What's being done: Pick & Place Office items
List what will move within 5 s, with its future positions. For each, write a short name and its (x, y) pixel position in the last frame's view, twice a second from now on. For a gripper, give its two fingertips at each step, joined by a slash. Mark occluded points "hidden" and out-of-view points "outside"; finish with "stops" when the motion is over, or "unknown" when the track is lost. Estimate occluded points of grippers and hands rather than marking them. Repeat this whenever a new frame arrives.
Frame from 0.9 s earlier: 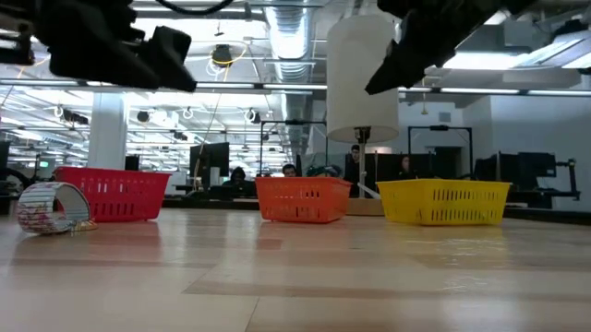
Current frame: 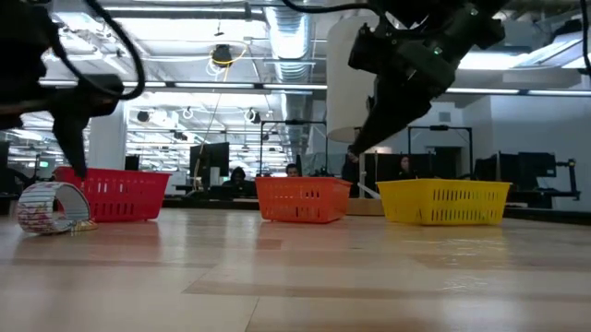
wristwatch with patterned band: (54, 208) (56, 209) (58, 208) (88, 175) (216, 105) (238, 96) (243, 84) (247, 72) (268, 82) (333, 115) (406, 144)
robot's left gripper: (87, 177)/(33, 193) (96, 207)/(40, 232) (92, 193)/(59, 208) (133, 172)/(132, 173) (244, 90)/(244, 91) (258, 82)/(258, 82) (261, 70)/(261, 70) (264, 54)/(264, 54) (263, 55)/(264, 55) (260, 68)/(263, 68) (260, 69)/(263, 67)
robot's right gripper: (354, 150)/(352, 152) (356, 153)/(355, 156) (356, 153)/(355, 156) (354, 153)/(353, 155) (312, 132)/(313, 136) (257, 82)/(260, 94) (248, 54)/(253, 73) (219, 62)/(223, 77) (238, 84)/(238, 85) (309, 95)/(309, 96) (389, 133)/(389, 133)

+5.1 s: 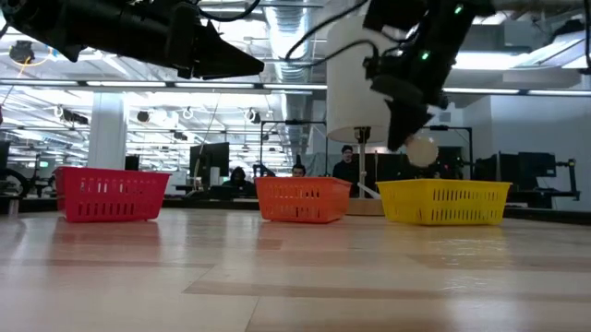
wristwatch with patterned band: (420, 150) (431, 175) (427, 199) hidden hidden hidden hidden hidden hidden hidden hidden
robot's left gripper: (260, 69)/(263, 67) (260, 69)/(263, 67) (260, 69)/(263, 67) (260, 69)/(263, 67) (260, 65)/(262, 63) (217, 33)/(225, 29) (185, 7)/outside (167, 1)/outside (151, 22)/(144, 13) (152, 29)/(146, 22) (157, 39)/(150, 33)
robot's right gripper: (391, 148)/(391, 148) (401, 180)/(401, 180) (412, 206)/(413, 204) (400, 192)/(405, 189) (410, 159)/(412, 153) (418, 98)/(420, 94) (421, 36)/(421, 41) (453, 29)/(448, 38) (488, 22)/(480, 32) (467, 53)/(461, 62) (461, 79)/(455, 87)

